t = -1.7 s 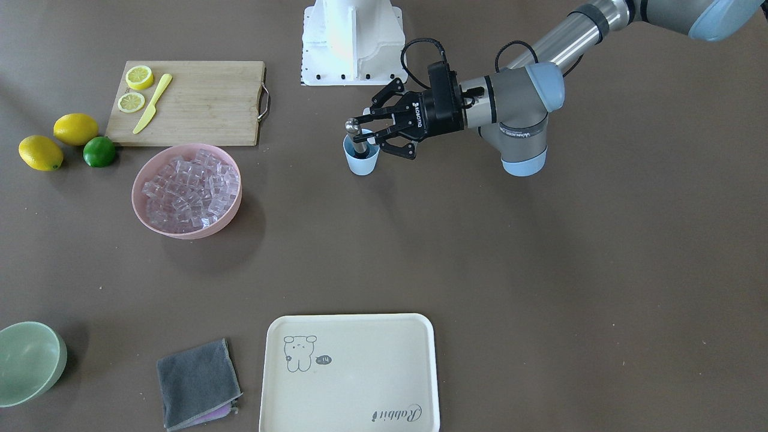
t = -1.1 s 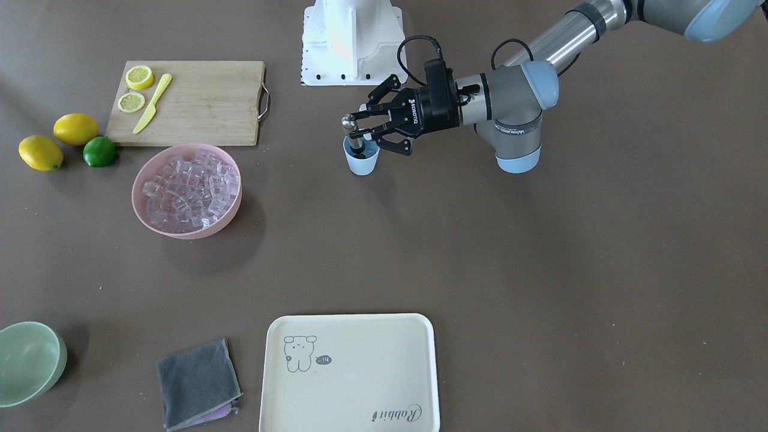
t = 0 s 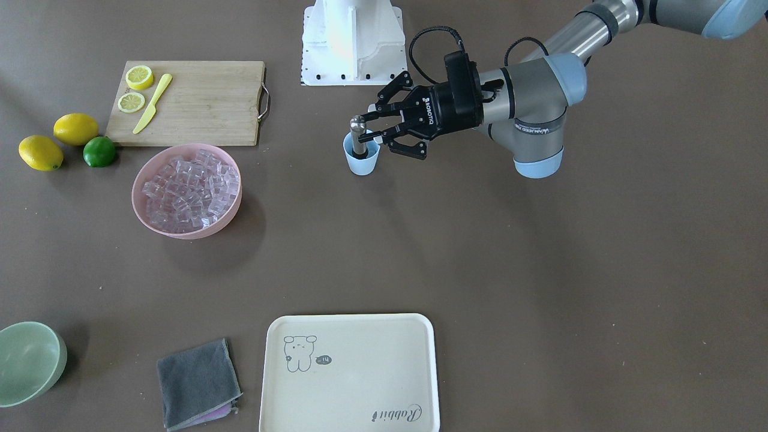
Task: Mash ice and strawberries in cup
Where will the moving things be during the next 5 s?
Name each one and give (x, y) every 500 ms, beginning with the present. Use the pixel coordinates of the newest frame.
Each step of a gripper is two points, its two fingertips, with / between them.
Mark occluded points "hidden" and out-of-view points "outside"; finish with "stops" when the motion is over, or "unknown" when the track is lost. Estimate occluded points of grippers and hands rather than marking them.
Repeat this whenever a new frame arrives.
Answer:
steel muddler with black tip: (359, 140) (360, 140) (362, 140) (362, 140) (361, 142) (361, 144) (360, 146) (361, 145) (420, 158) (542, 192) (665, 227)
robot's left gripper: (357, 136)/(354, 120) (360, 133)/(357, 117) (361, 132)/(358, 117) (359, 131)/(357, 116) (356, 133)/(353, 118) (352, 134)/(349, 120) (358, 140)/(355, 125) (361, 138)/(358, 124) (386, 146)/(381, 129) (482, 206)/(473, 188) (681, 254)/(670, 242)

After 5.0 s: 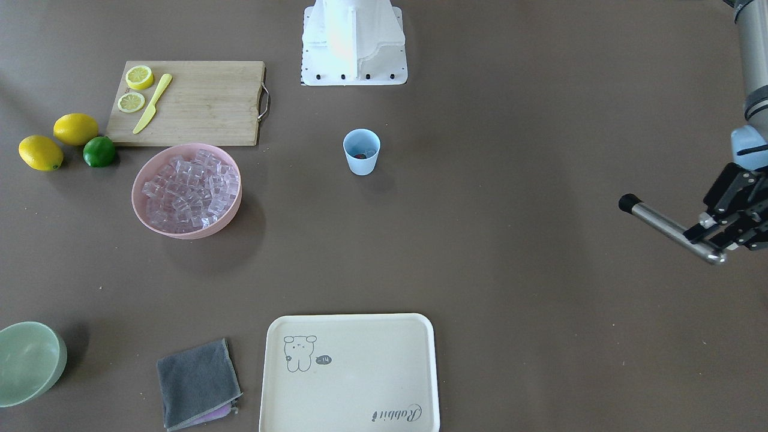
steel muddler with black tip: (672, 229) (729, 198) (766, 182) (765, 198) (764, 214) (754, 216) (746, 212) (742, 206) (741, 204) (736, 208) (734, 209)
robot's left gripper: (690, 253)/(679, 242) outside outside outside outside outside/(764, 243) (763, 238)/(748, 236) (759, 233)/(746, 231) (759, 230)/(745, 229) outside/(738, 229) outside/(751, 235)

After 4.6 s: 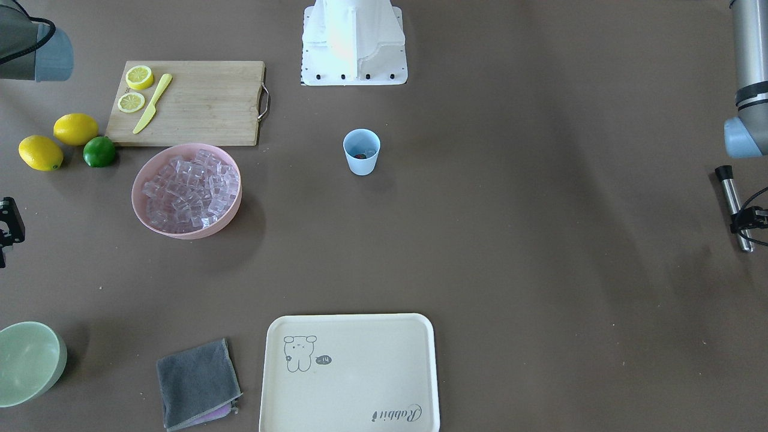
robot's left gripper: outside/(737, 229) outside/(756, 240) outside outside outside outside outside outside outside outside outside

